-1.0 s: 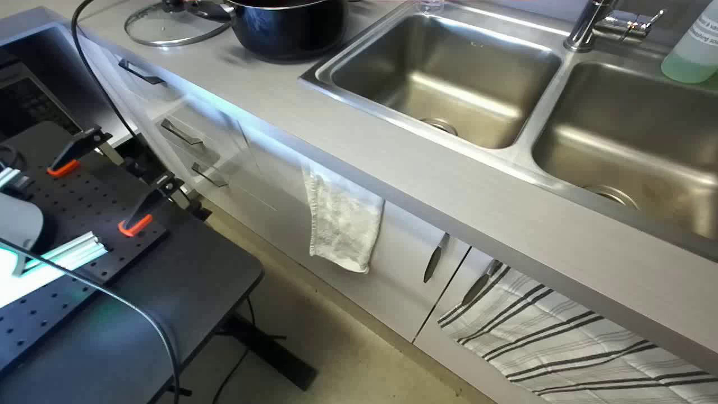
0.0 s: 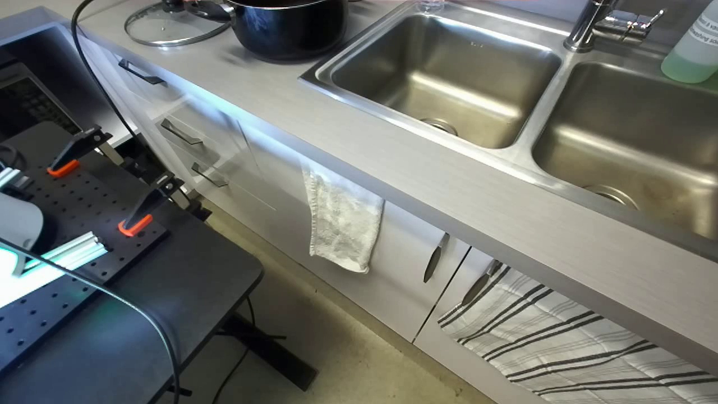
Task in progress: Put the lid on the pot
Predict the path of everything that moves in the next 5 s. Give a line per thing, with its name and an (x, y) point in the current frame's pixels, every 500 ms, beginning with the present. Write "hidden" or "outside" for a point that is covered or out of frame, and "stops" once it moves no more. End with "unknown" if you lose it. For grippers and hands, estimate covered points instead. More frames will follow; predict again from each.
glass pot lid with black knob: (177, 22) (177, 22) (177, 22) (177, 22) (177, 22) (177, 22) (177, 22) (177, 21) (162, 17) hidden hidden

